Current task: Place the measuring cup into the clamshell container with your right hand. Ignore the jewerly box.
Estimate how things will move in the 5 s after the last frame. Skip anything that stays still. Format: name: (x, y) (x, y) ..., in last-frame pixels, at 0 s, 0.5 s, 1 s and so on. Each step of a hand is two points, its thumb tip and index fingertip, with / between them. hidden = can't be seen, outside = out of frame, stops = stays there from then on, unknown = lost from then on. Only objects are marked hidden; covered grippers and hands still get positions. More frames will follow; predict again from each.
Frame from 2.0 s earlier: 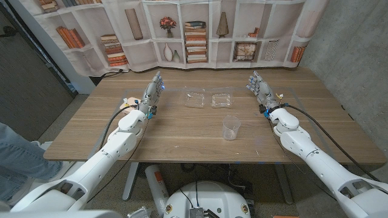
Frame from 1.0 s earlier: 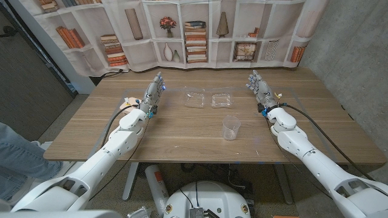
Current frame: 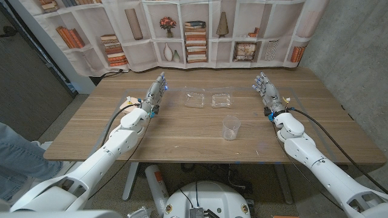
right robot hand: (253, 87)/(262, 73) (255, 87)/(265, 74) (258, 88)/(268, 75) (260, 88)/(270, 76) (263, 89)/(273, 76) (264, 90)/(276, 78) (266, 90)/(276, 79) (267, 92)/(277, 81) (268, 94)/(277, 83) (268, 95)/(274, 85) (268, 96)/(271, 86)

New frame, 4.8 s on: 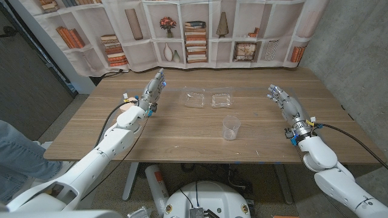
right robot hand: (267, 96)/(272, 85) (268, 96)/(271, 87) (268, 98)/(270, 89) (267, 100)/(270, 90) (268, 102)/(270, 92) (268, 104)/(270, 94) (268, 106)/(271, 95) (267, 110)/(272, 96) (266, 114)/(273, 97) (263, 118)/(272, 99) (259, 121)/(269, 100)

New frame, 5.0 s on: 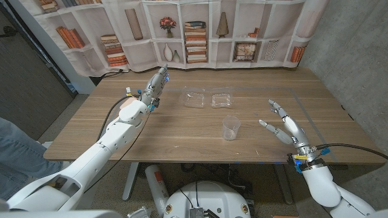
right robot hand: (259, 121)/(269, 100) (255, 125)/(266, 104) (252, 129)/(262, 107) (248, 131)/(258, 109) (245, 134)/(254, 111) (241, 135)/(250, 112) (238, 137)/(246, 113) (235, 138)/(244, 114) (233, 139)/(242, 114) (230, 138)/(241, 113) (228, 136)/(239, 112)

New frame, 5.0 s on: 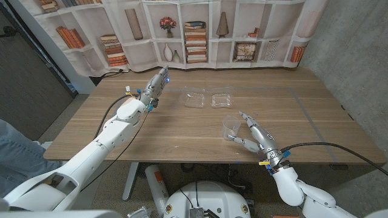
right robot hand: (228, 136)/(239, 112) (228, 136)/(238, 113) (227, 135)/(237, 113) (226, 135)/(235, 113) (226, 135)/(233, 115) (225, 134)/(232, 116) (224, 133)/(231, 118) (224, 132)/(230, 119) (224, 130)/(231, 117) (225, 128)/(231, 115) (226, 126)/(233, 113)

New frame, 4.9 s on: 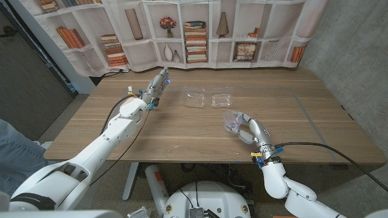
clear plastic measuring cup: (233, 121) (234, 118) (236, 115) (238, 113) (240, 110) (241, 108) (241, 105) (240, 102) (239, 99) (238, 96) (236, 93)
right robot hand: (226, 127)/(232, 113) (228, 124)/(234, 110) (230, 121)/(235, 107) (232, 118)/(237, 104) (234, 115)/(239, 102) (236, 112)/(241, 100) (236, 110)/(242, 97) (236, 106)/(241, 93) (236, 103)/(240, 91) (235, 101)/(239, 88) (234, 97)/(236, 85)

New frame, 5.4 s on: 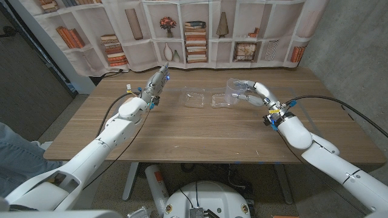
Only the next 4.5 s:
clear plastic measuring cup: (234, 91) (231, 88) (228, 86) (226, 84) (225, 83) (223, 82) (221, 80) (221, 79) stops
right robot hand: (232, 95)/(235, 82) (229, 92)/(232, 80) (227, 90)/(229, 78) (225, 88)/(227, 76) (223, 86)/(225, 75) (221, 85)/(223, 73) (219, 83)/(222, 72) (218, 82)/(221, 71) (218, 80)/(221, 70) (217, 79)/(220, 69)

